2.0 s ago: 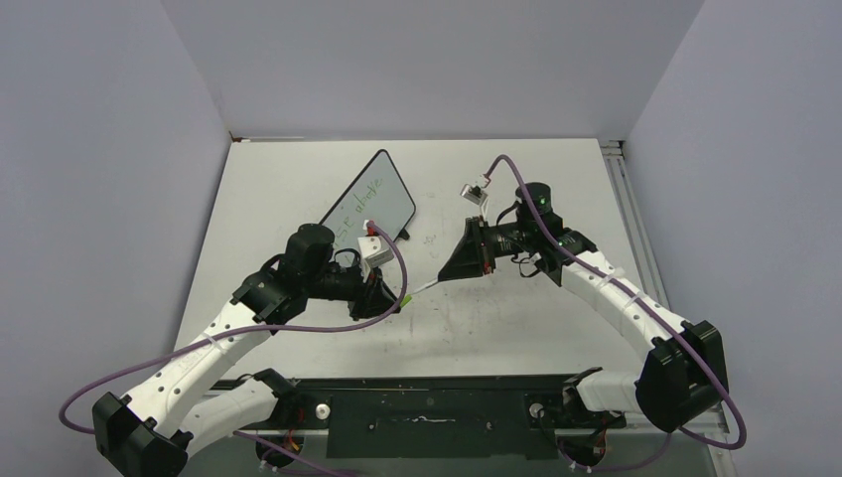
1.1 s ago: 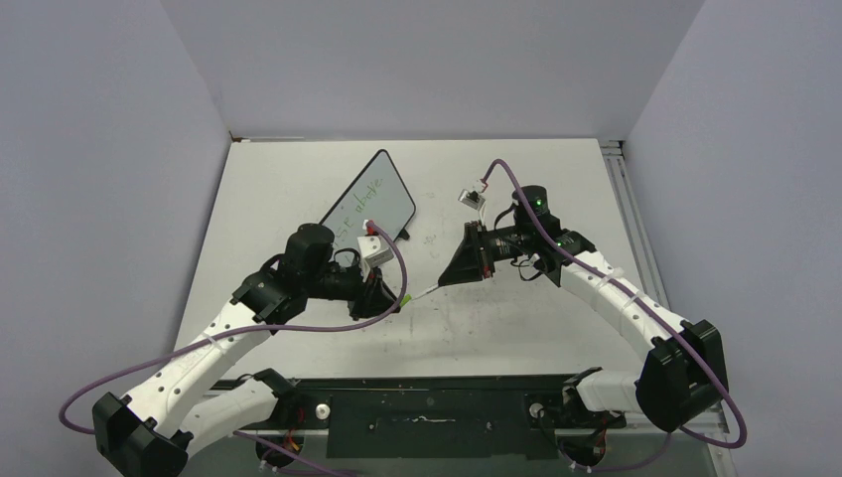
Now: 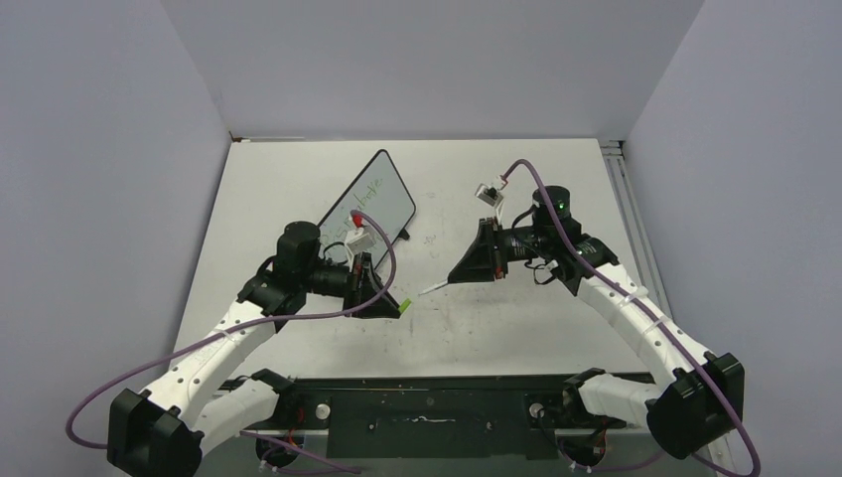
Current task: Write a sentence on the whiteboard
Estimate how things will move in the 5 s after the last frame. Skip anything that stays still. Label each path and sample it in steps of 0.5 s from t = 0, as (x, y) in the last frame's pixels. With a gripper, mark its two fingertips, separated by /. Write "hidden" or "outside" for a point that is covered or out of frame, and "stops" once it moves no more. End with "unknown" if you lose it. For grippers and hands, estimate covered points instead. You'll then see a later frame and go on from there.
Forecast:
white marker pen: (441, 285) (438, 296) (433, 303) (429, 305) (427, 309) (423, 314) (414, 314) (420, 306) (453, 274) (458, 275) (463, 276)
green marker cap: (404, 306) (406, 315) (407, 317) (407, 319) (407, 321) (406, 325) (400, 330) (408, 322) (442, 289) (456, 293) (471, 297)
robot's left gripper: (401, 309)/(401, 312) (403, 319)/(402, 322) (404, 321)/(403, 324) (403, 322)/(403, 325) (403, 322)/(403, 326) (402, 324)/(402, 327) (398, 328)/(398, 331) (394, 321)/(396, 326) (357, 255)/(378, 276) (306, 227)/(337, 235) (261, 231)/(301, 225)
robot's right gripper: (448, 279)/(448, 277) (446, 289)/(446, 287) (442, 294)/(442, 292) (440, 296)/(440, 294) (437, 299)/(436, 297) (425, 308)/(426, 305) (412, 308)/(412, 306) (402, 308)/(404, 305) (450, 273)/(455, 273) (454, 269)/(473, 268) (474, 238)/(511, 239)

